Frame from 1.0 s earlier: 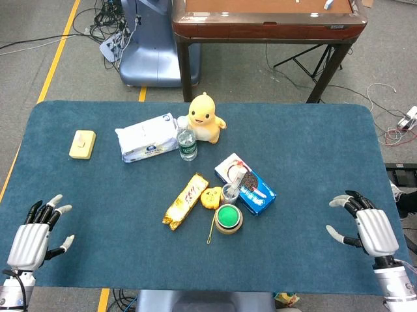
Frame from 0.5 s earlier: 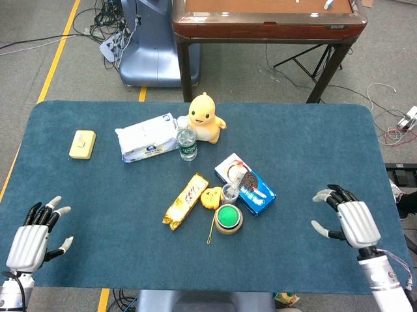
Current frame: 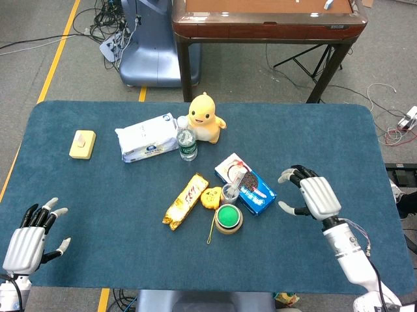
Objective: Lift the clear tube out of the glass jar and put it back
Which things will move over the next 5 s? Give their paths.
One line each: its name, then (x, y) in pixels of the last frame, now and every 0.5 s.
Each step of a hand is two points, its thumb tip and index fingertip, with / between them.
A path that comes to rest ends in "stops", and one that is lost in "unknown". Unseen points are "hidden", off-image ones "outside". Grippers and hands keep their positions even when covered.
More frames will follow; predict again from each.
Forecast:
clear tube with white cap: (235, 185) (235, 185) (235, 185) (234, 185) (231, 185) (235, 182) (254, 173) (262, 172) (258, 177) (260, 176) (268, 172)
right robot hand: (280, 202)/(279, 181) (253, 192)/(252, 174) (238, 190)/(237, 172) (231, 189)/(234, 174) (230, 190)/(231, 175) (236, 187)/(236, 174) (254, 179)/(253, 169) (262, 178)/(261, 169) (259, 181)/(257, 171) (262, 180)/(260, 171) (267, 178)/(266, 168)

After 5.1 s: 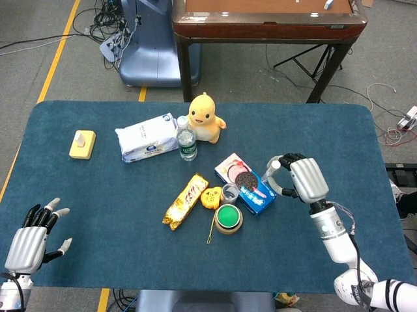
clear tube with white cap: (270, 172) (265, 175) (268, 176) (264, 180) (265, 177) (253, 177) (241, 177) (236, 181) (234, 187) (235, 190) (236, 191)
right robot hand: (268, 177)/(268, 168) (266, 179)/(265, 170) (269, 180)/(267, 170) (265, 183)/(263, 174) (264, 182)/(264, 172) (254, 181)/(253, 172) (243, 180)/(242, 170) (237, 184)/(236, 172) (236, 190)/(233, 175) (248, 193)/(244, 171) (265, 194)/(262, 161)

